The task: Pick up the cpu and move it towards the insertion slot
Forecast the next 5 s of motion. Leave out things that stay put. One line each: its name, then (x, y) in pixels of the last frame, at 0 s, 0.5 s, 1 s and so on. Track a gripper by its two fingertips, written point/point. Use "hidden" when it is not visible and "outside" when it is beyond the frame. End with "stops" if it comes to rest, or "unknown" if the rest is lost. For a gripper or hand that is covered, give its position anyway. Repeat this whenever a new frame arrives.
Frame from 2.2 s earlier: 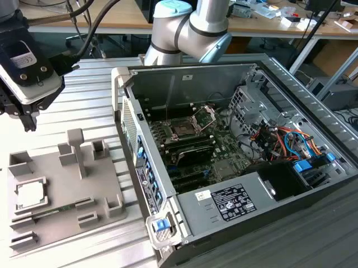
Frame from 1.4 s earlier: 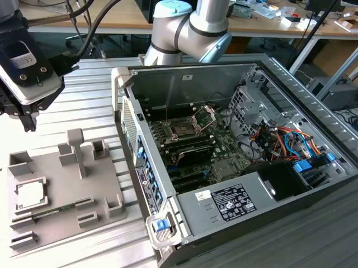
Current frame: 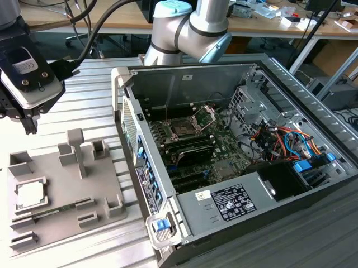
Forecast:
gripper: (32, 131)/(32, 131) (32, 132)/(32, 132) (33, 132)/(32, 133) (33, 133)/(32, 133) (34, 136)/(33, 136) (34, 136)/(33, 136) (34, 137)/(34, 137) (34, 138)/(34, 138) stops

